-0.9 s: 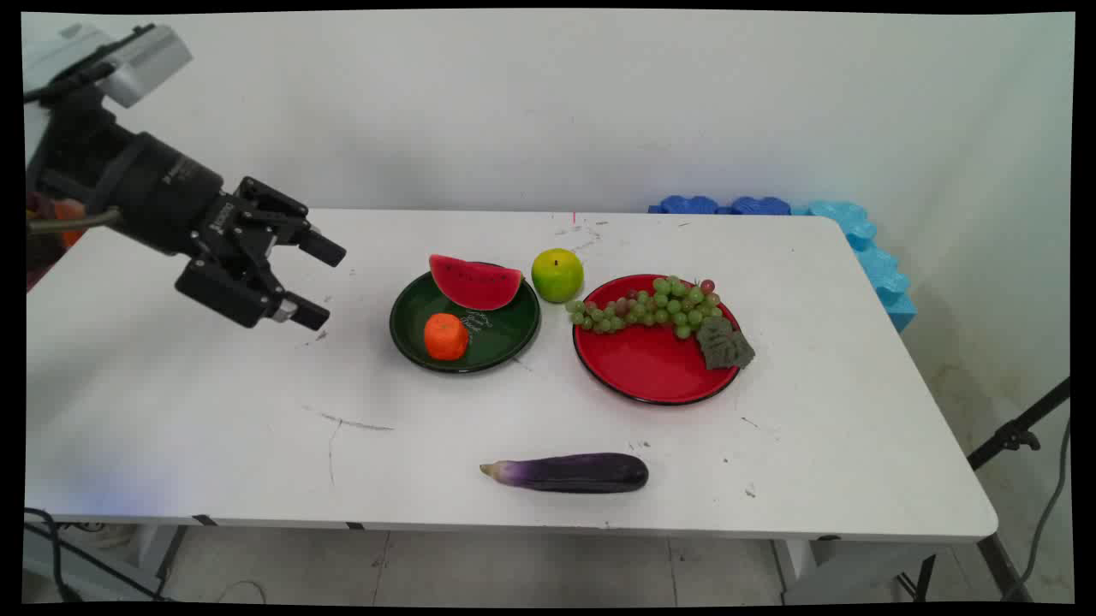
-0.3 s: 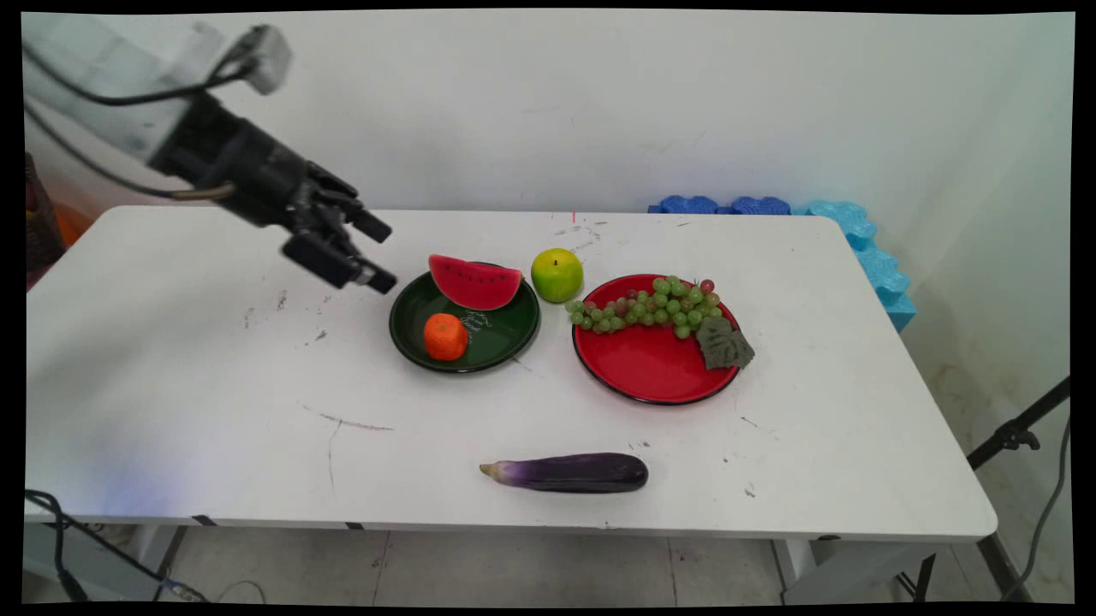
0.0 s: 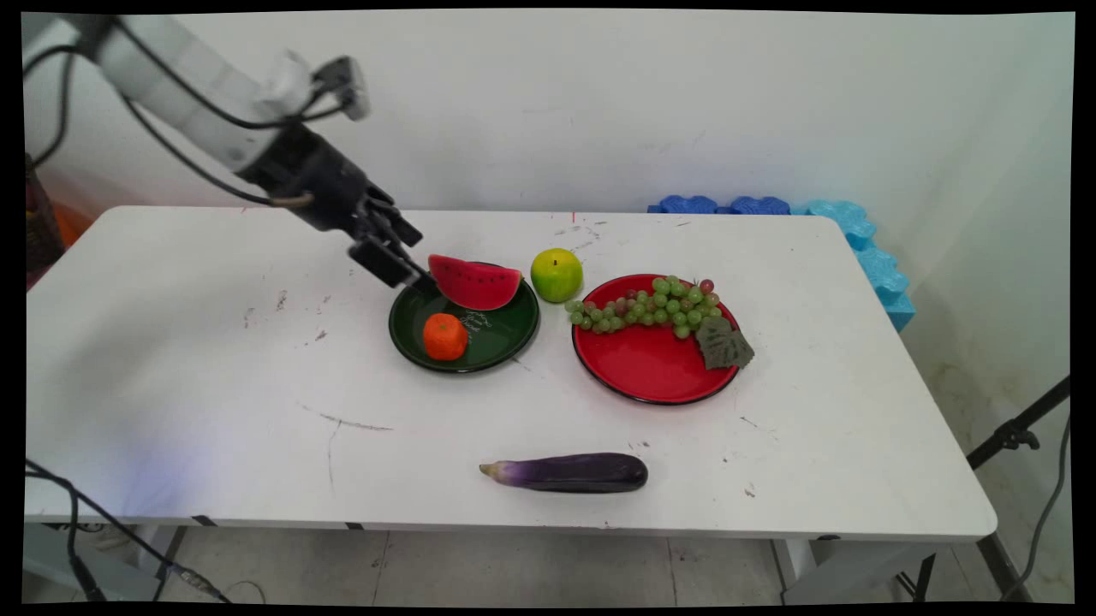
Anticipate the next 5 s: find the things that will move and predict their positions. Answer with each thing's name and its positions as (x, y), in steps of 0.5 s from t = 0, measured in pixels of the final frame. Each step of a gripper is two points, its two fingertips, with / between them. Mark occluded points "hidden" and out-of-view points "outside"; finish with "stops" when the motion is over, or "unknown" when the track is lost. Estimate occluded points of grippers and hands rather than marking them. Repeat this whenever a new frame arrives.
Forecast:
small orange: (445, 337) (445, 337) (445, 337) (445, 336) (444, 336) (445, 330) (451, 305) (470, 285) (498, 295) (519, 340) (541, 385)
black robot gripper: (428, 286)/(420, 240) (456, 300)/(442, 256) (459, 313)/(447, 269) (457, 325)/(447, 284) (455, 336)/(447, 299) (456, 340)/(448, 306) (464, 311)/(455, 278) (486, 289)/(476, 257) (517, 300)/(507, 267) (537, 347)/(528, 313) (558, 395)/(549, 359)

